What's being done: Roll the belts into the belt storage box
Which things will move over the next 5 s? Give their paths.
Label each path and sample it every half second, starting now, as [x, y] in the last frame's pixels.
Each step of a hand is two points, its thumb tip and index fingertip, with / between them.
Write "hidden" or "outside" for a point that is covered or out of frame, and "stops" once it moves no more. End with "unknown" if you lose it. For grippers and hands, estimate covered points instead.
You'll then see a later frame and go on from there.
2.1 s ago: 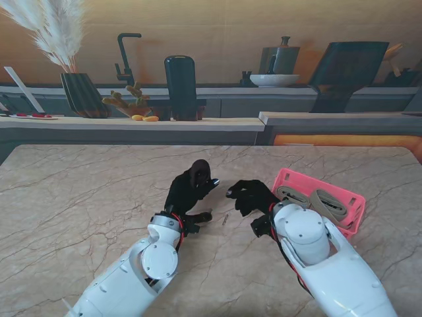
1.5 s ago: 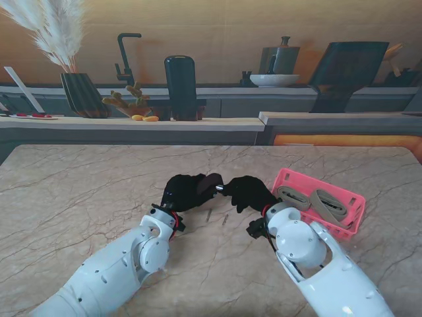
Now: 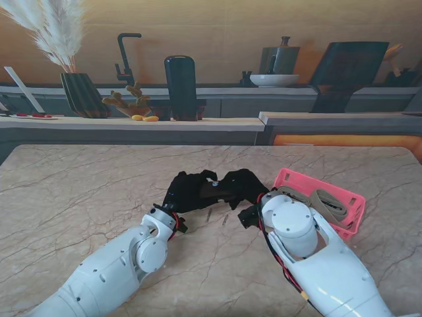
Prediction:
dark brown belt: [214, 190] [215, 187] [216, 184] [215, 182] [207, 184] [200, 186] [196, 184] [196, 180] [194, 173] [205, 171] [208, 169]
left hand: [217, 184]/[216, 178] [219, 188]/[216, 173] [221, 193]/[216, 168] [223, 196]/[217, 164] [223, 197]/[218, 164] [222, 198]/[220, 163] [221, 194]/[217, 167] [218, 186]/[213, 173] [213, 178]/[211, 168] [218, 181]/[213, 168] [217, 179]/[215, 166]
right hand: [221, 195]/[219, 184] [226, 188]/[225, 183] [231, 180]/[232, 182] [234, 175]/[235, 182] [223, 176]/[223, 183] [213, 178]/[211, 184] [209, 183]/[207, 182] [212, 189]/[212, 180] [224, 193]/[227, 186] [216, 195]/[224, 175] [204, 183]/[216, 167]

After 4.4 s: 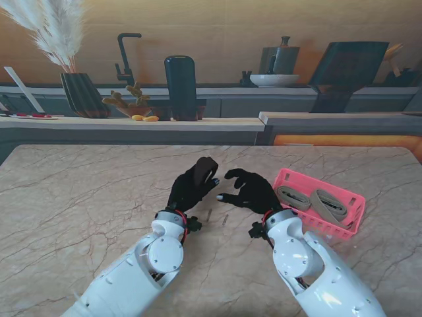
dark brown belt: [205, 171] [208, 170] [210, 168] [214, 167] [224, 165] [245, 155] [272, 169] [301, 186] [318, 195] [317, 200] [315, 200]
left hand: [218, 182]/[212, 168] [217, 180]/[215, 166] [217, 179]/[216, 165] [218, 182]/[215, 165] [227, 187]/[222, 163] [228, 191]/[224, 164] [215, 186]/[209, 160] [205, 183]/[198, 157] [200, 182]/[193, 156] [198, 181]/[191, 156] [197, 180]/[190, 155]
right hand: [218, 197]/[225, 176] [206, 185]/[217, 168] [198, 175]/[213, 162] [203, 171]/[217, 160] [216, 163]/[229, 153] [237, 152]/[251, 138] [267, 168]/[271, 150] [291, 184]/[290, 166] [302, 191]/[303, 175] [301, 196]/[303, 181] [298, 196]/[303, 182]

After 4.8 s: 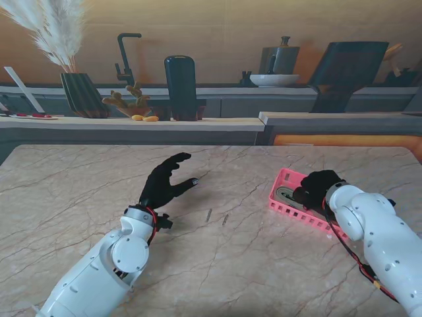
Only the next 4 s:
left hand: [198, 181]/[191, 155] [196, 180]/[189, 155] [195, 179]/[188, 155] [193, 178]/[186, 154] [192, 182]/[188, 159] [183, 188]/[181, 167] [176, 196]/[177, 173] [173, 196]/[174, 172] [170, 195]/[171, 171]
right hand: [299, 196]/[303, 182] [298, 197]/[304, 182] [296, 197]/[304, 179] [294, 200]/[304, 177] [278, 192]/[286, 168] [243, 199]/[248, 172] [237, 209]/[241, 181] stops

